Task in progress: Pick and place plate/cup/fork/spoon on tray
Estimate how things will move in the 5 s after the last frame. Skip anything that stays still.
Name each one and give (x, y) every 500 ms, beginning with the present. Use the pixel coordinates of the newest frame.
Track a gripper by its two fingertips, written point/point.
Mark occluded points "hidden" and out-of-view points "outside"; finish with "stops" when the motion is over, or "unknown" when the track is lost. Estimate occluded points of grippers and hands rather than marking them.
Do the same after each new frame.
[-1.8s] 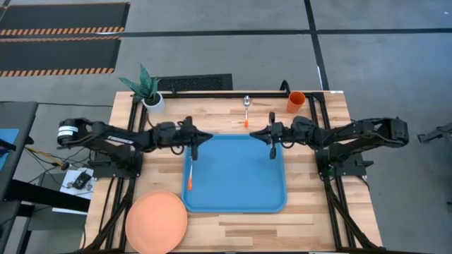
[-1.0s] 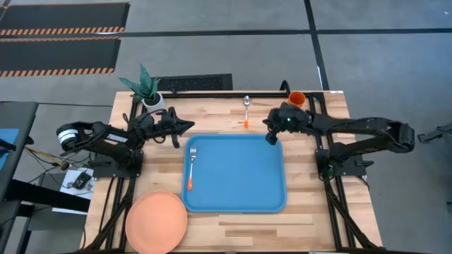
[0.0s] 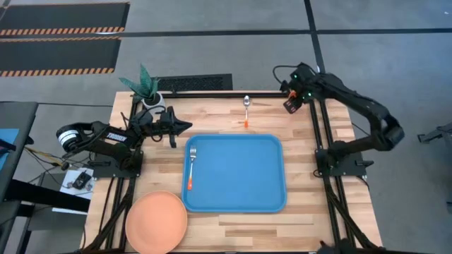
orange cup: (296, 102) (296, 102) (296, 102) (295, 103) hidden (273, 138) stops
robot's right gripper: (292, 103)/(299, 97) (290, 106)/(296, 100) (291, 105)/(292, 103) (285, 116)/(286, 115) (269, 142)/(269, 141) (267, 147)/(267, 147) (267, 144)/(267, 143) (267, 144)/(267, 143) (268, 146)/(268, 145) stops

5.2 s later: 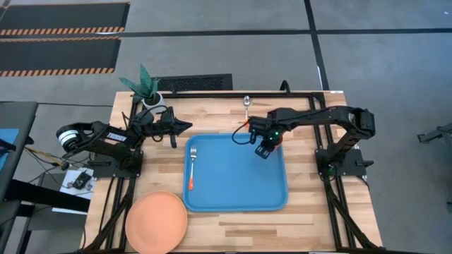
robot's left gripper: (193, 124)/(193, 124) (193, 124)/(193, 124) (193, 126)/(193, 126) (193, 132)/(193, 132) (197, 149)/(197, 149) (197, 160)/(197, 160) (197, 173)/(197, 173) (179, 188)/(179, 189) (168, 187)/(168, 191) (165, 190)/(165, 194) (163, 193)/(163, 197)
robot's right gripper: (267, 149)/(271, 145) (264, 145)/(268, 139) (242, 132)/(242, 132) (218, 130)/(218, 129) (222, 145)/(222, 145) (236, 151)/(236, 151) (235, 171)/(235, 171) (240, 189)/(240, 189) (234, 205)/(234, 204) (233, 212)/(233, 212) (233, 212)/(233, 211)

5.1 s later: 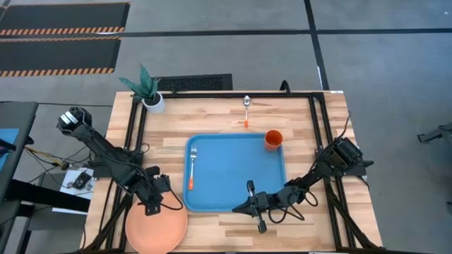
robot's left gripper: (163, 193)/(163, 198) (163, 191)/(164, 198) (167, 187)/(167, 194) (165, 182)/(165, 188) (162, 185)/(162, 191) (157, 181)/(156, 188) (161, 188)/(161, 195) stops
robot's right gripper: (233, 212)/(233, 211) (229, 200)/(229, 200) (221, 182)/(221, 182) (213, 188)/(213, 188) stops

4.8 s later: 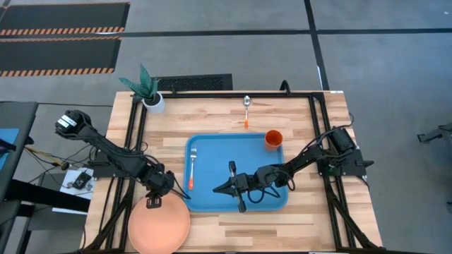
peach plate: (159, 223) (159, 223) (159, 223) (168, 220) (181, 215) (195, 201) (208, 191) (216, 185) (220, 177) (219, 176) (224, 174)
robot's left gripper: (162, 191)/(162, 195) (163, 190)/(163, 195) (162, 195)/(162, 195) (162, 195)/(162, 195) (171, 188)/(171, 188) (182, 174)/(182, 174) (196, 169)/(196, 169) (208, 158)/(208, 158) (210, 154)/(210, 154) (209, 155)/(209, 155) (211, 149)/(212, 152)
robot's right gripper: (214, 191)/(214, 191) (214, 191)/(214, 191) (214, 191)/(214, 191) (214, 191)/(214, 191) (214, 191)/(214, 191) (223, 192)/(223, 191) (242, 193)/(243, 190) (244, 199)/(243, 188) (248, 195)/(244, 187) (244, 191)/(242, 189) (243, 196)/(243, 195)

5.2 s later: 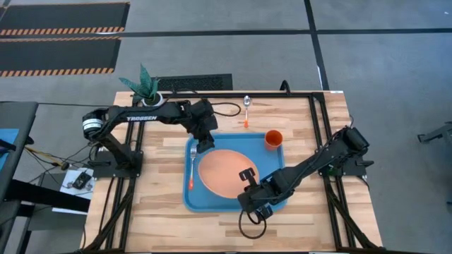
peach plate: (228, 174) (239, 167) (241, 163) (240, 168) stops
robot's left gripper: (213, 142)/(214, 147) (208, 143)/(208, 145) (196, 144)/(196, 144) (196, 147)/(196, 147) (196, 147)/(196, 147) (196, 147)/(196, 148) (195, 146)/(195, 146) (195, 142)/(195, 142) (191, 141)/(191, 141) (191, 139)/(191, 139) (190, 137)/(190, 137)
robot's right gripper: (245, 196)/(245, 195) (251, 187)/(250, 186) (252, 187)/(252, 186) (251, 192)/(251, 191) (252, 195)/(252, 194) (254, 198)/(252, 194) (255, 196)/(253, 191) (258, 169)/(258, 168) (260, 129)/(260, 128) (256, 109)/(256, 109) (249, 104)/(251, 103)

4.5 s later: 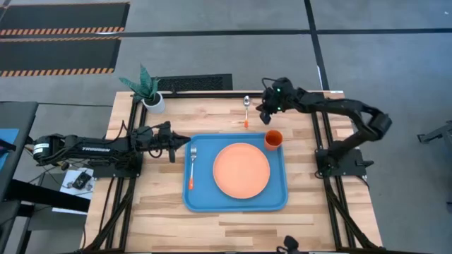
robot's left gripper: (191, 139)/(191, 139) (190, 137)/(190, 137) (190, 138)/(190, 138) (190, 138)/(190, 138) (190, 138)/(190, 138) (190, 138)/(190, 138) (190, 138)/(190, 138) (190, 138)/(190, 138) (190, 138)/(190, 138) (190, 133)/(190, 134) (188, 128)/(189, 129)
robot's right gripper: (256, 109)/(256, 109) (249, 104)/(251, 103) (245, 101)/(250, 98) (246, 100)/(249, 99) (247, 105)/(251, 103) (246, 111)/(249, 109) (245, 112)/(248, 111) (245, 114)/(248, 112) (247, 118)/(249, 117) (248, 118)/(250, 117) (239, 118)/(240, 118)

